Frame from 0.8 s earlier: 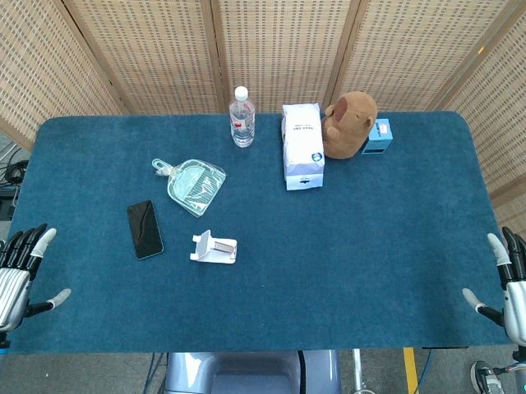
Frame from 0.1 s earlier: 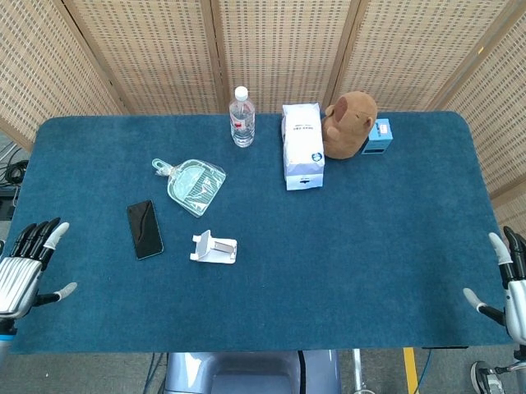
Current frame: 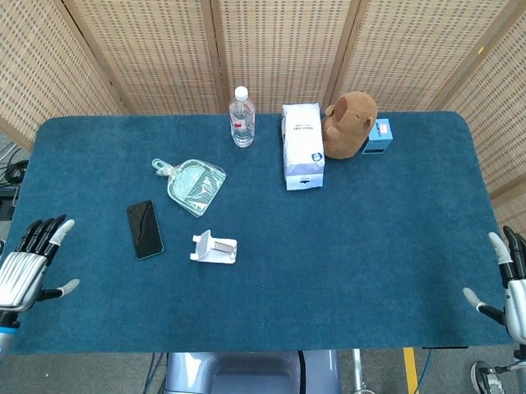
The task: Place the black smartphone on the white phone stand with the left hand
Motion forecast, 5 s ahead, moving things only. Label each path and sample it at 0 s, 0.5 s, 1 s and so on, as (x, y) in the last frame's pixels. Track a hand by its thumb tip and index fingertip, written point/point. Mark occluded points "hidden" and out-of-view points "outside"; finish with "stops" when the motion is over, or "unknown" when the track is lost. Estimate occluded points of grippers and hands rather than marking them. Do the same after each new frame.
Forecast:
black smartphone: (145, 229) (145, 229) (145, 229) (145, 229) (149, 228) (155, 227) stops
left robot hand: (78, 281)/(73, 221) (104, 256)/(114, 203) (124, 252)/(138, 203) (131, 256)/(144, 207) (144, 255)/(158, 207) (158, 249)/(174, 200) (161, 244)/(179, 196) (154, 245)/(175, 200) (158, 247)/(181, 206) (158, 248)/(175, 219) (159, 244)/(174, 216)

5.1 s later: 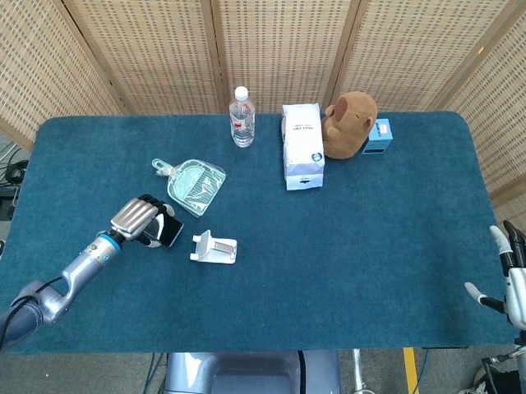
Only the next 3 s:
black smartphone: (156, 225) (161, 213) (171, 232) (188, 242) (188, 240) (206, 241) (206, 241)
left robot hand: (159, 244)/(173, 215) (171, 237)/(182, 203) (177, 253)/(182, 218) (190, 258)/(194, 224) (192, 258)/(196, 225) (189, 259)/(187, 198) (164, 250)/(160, 185)

